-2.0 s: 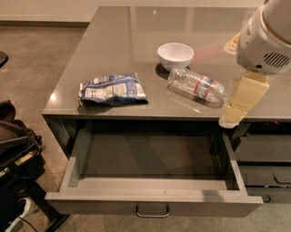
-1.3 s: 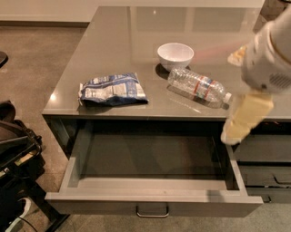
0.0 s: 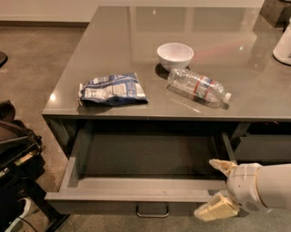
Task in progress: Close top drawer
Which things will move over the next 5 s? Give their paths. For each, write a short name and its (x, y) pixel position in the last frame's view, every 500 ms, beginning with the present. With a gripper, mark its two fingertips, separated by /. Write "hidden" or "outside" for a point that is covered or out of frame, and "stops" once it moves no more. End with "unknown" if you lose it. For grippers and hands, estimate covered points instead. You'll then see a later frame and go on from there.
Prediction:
gray drawer with metal handle: (154, 173) (154, 173) (154, 173) (154, 173) (154, 173) (154, 173) (154, 172) (154, 165) (154, 162) (154, 159) (154, 158)
robot gripper with yellow fingers: (210, 162)/(196, 215) (204, 175)/(199, 198) (201, 184)/(201, 187) (202, 200)/(201, 204) (198, 218)/(197, 222) (188, 225)/(187, 228) (168, 214)/(167, 217) (169, 210)/(167, 213) (165, 195)/(164, 198) (168, 189)/(166, 192) (166, 182)/(163, 185)

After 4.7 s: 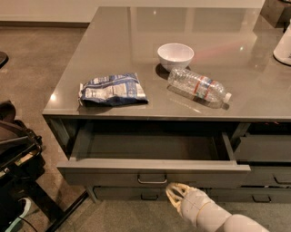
gray drawer with metal handle: (154, 158) (154, 157) (154, 157) (154, 156) (154, 155) (153, 149) (153, 147) stops
robot gripper with yellow fingers: (169, 185)/(166, 188) (165, 180)/(162, 183) (164, 177)/(160, 180) (164, 175)/(160, 178) (164, 173)/(160, 176) (163, 168)/(160, 171) (163, 162)/(160, 164) (163, 156)/(160, 158) (163, 154)/(159, 156) (165, 156)/(161, 158) (171, 170)/(168, 173)

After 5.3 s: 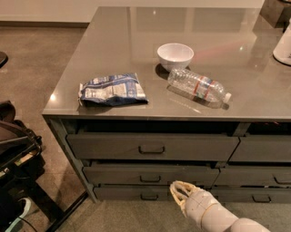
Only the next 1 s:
robot gripper with yellow fingers: (174, 183)/(171, 185) (176, 180)/(167, 190) (179, 177)/(164, 195)

